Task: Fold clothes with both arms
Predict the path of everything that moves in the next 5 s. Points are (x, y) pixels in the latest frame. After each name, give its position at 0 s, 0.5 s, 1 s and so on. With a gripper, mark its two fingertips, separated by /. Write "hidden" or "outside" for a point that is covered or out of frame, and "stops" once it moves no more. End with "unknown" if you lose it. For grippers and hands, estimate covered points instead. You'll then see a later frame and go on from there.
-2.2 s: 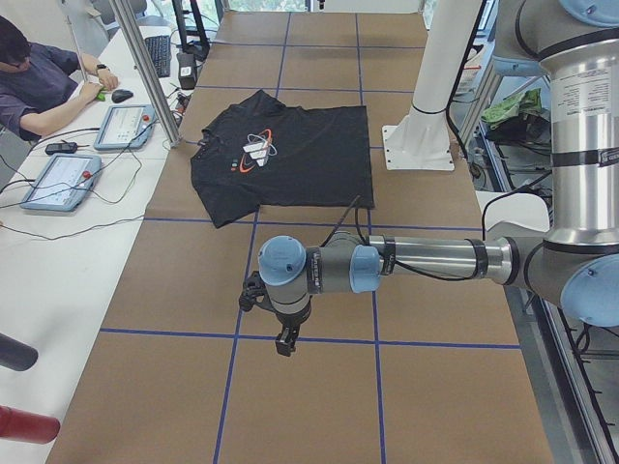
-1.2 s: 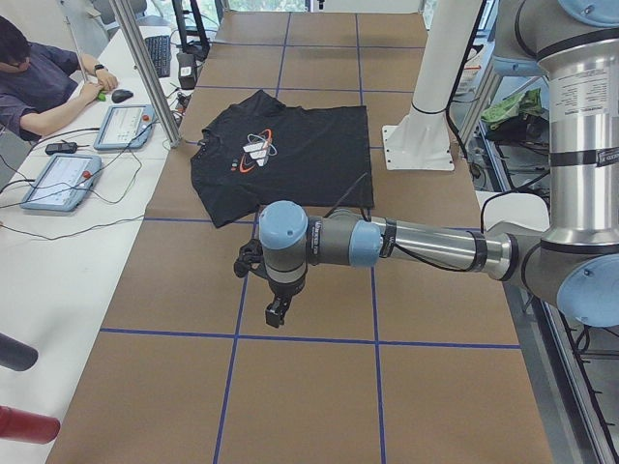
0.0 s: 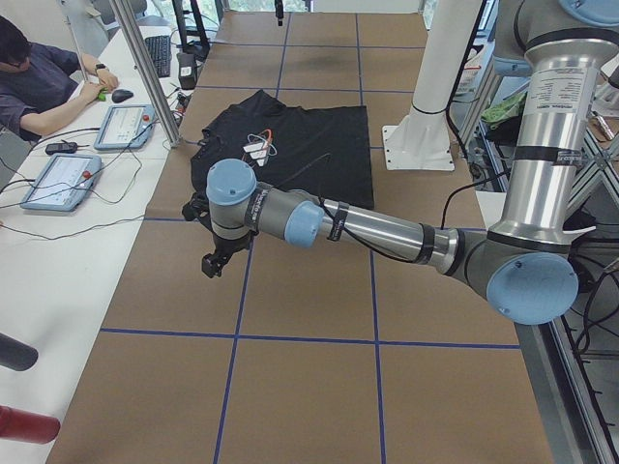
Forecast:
robot's right gripper: (281, 25)/(279, 17) (266, 48)/(265, 40) (259, 77)/(260, 69) (261, 88)/(262, 81) (261, 92)/(262, 85) (261, 93)/(261, 88) (261, 93)/(261, 89) (260, 91)/(260, 91) (255, 89)/(255, 89) (247, 95)/(247, 95) (243, 106)/(243, 106)

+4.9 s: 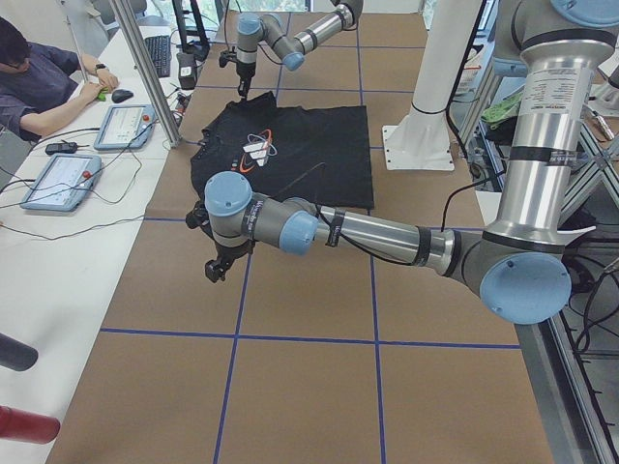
robot's left gripper: (222, 277)/(248, 253) (222, 277)/(248, 254) (222, 277)/(248, 254) (222, 277)/(247, 253) (209, 258)/(236, 237) (200, 240)/(218, 216) (193, 237)/(207, 215) (206, 232)/(216, 211) (210, 230)/(218, 211) (210, 228)/(215, 216) (211, 227)/(215, 217)
robot's right gripper: (244, 102)/(244, 102) (242, 115)/(242, 115) (246, 125)/(246, 125) (248, 129)/(249, 127) (245, 125)/(250, 113) (254, 105)/(258, 92) (276, 71)/(276, 59) (288, 48)/(285, 37) (291, 41)/(287, 31) stops

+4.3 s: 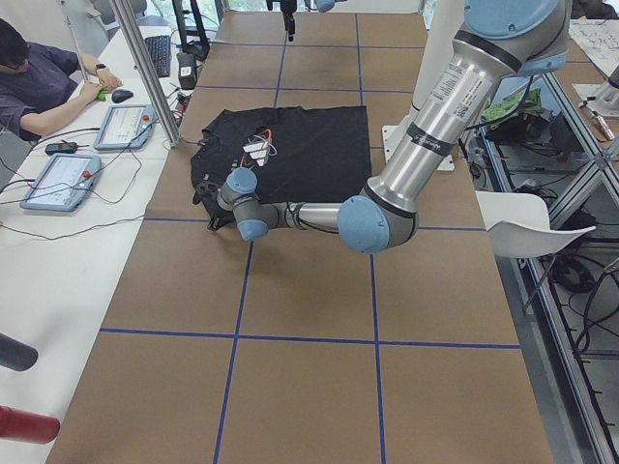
robot's left gripper: (210, 227)/(215, 215) (211, 228)/(216, 216) (212, 227)/(215, 218) (213, 228)/(216, 220) (214, 227)/(216, 222) (215, 224)/(216, 222) (217, 215)/(217, 215) (212, 187)/(212, 187) (228, 162)/(228, 162) (238, 151)/(238, 151) (238, 153)/(238, 146)

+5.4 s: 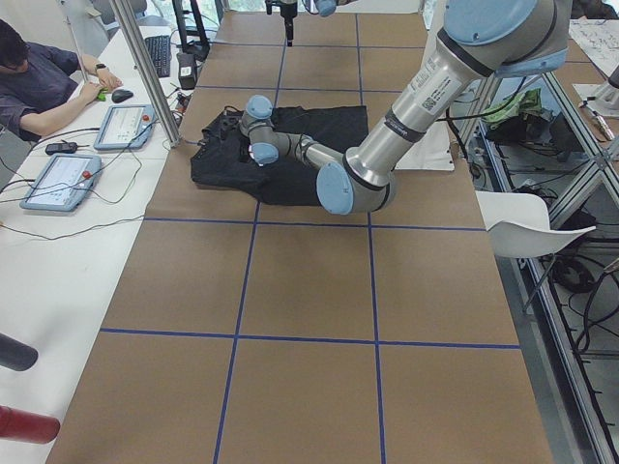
robot's left gripper: (240, 159)/(241, 140) (268, 166)/(270, 145) (310, 178)/(312, 157) (338, 196)/(341, 175) (362, 207)/(363, 186) (368, 210)/(368, 192) (369, 207)/(369, 196) (369, 204)/(369, 200) (370, 206)/(370, 198) (369, 202)/(369, 202) (370, 199)/(370, 199)
robot's right gripper: (290, 46)/(288, 37) (299, 62)/(300, 53) (326, 74)/(326, 66) (351, 87)/(352, 77) (360, 89)/(360, 80) stops

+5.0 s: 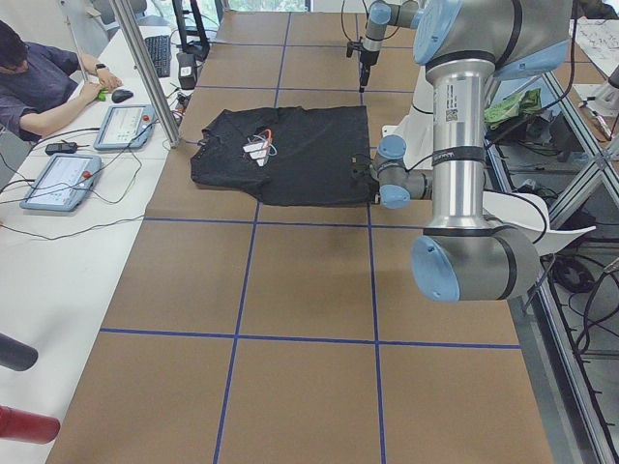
black printed T-shirt: (284, 154) (285, 153) (285, 153) (285, 153) (286, 152) (287, 152) (287, 151) (297, 149) (309, 148) (320, 148) (317, 148)
robot's left gripper: (370, 199)/(370, 199) (370, 195)/(370, 194) (369, 192)/(369, 192) (369, 191)/(369, 191) (369, 191)/(369, 190) (369, 191)/(369, 190) (371, 186)/(371, 186) (387, 164)/(387, 163) (406, 154)/(406, 154) (411, 151)/(411, 151) (387, 152)/(387, 151)
robot's right gripper: (361, 92)/(361, 82) (362, 102)/(362, 92) (362, 110)/(363, 101) (362, 109)/(362, 102) (363, 110)/(363, 105) (363, 108)/(363, 107) (364, 104)/(364, 104) (372, 92)/(372, 92) (400, 76)/(400, 76) (397, 66)/(397, 66) (375, 65)/(375, 65)

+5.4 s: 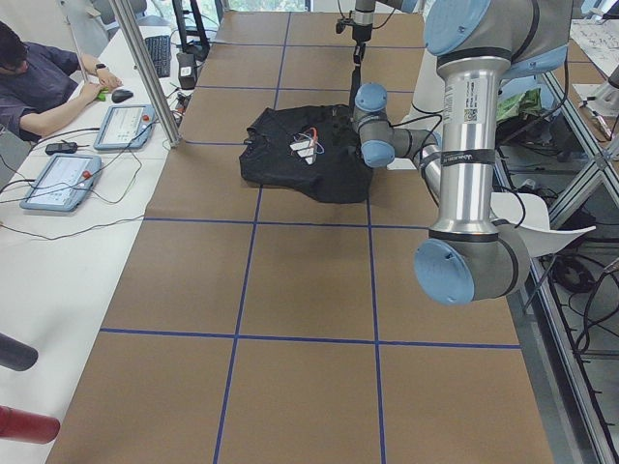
black printed T-shirt: (311, 149) (306, 149) (301, 149) (297, 149) (294, 149) (291, 150) (289, 150) stops
robot's left gripper: (358, 152)/(358, 152) (326, 152)/(326, 152) (296, 155)/(296, 155) (275, 163)/(275, 163) (261, 171)/(261, 171) (252, 181)/(253, 180) (246, 184)/(246, 184) (242, 185)/(242, 185) (238, 186)/(239, 183) (243, 190)/(249, 173) (272, 192)/(279, 171)
robot's right gripper: (357, 72)/(357, 71) (343, 70)/(343, 70) (322, 75)/(322, 75) (303, 79)/(304, 78) (288, 82)/(288, 82) (280, 83)/(280, 83) (274, 89)/(274, 88) (271, 91)/(271, 91) (271, 90)/(271, 89) (270, 88)/(274, 80) (279, 81)/(283, 70)

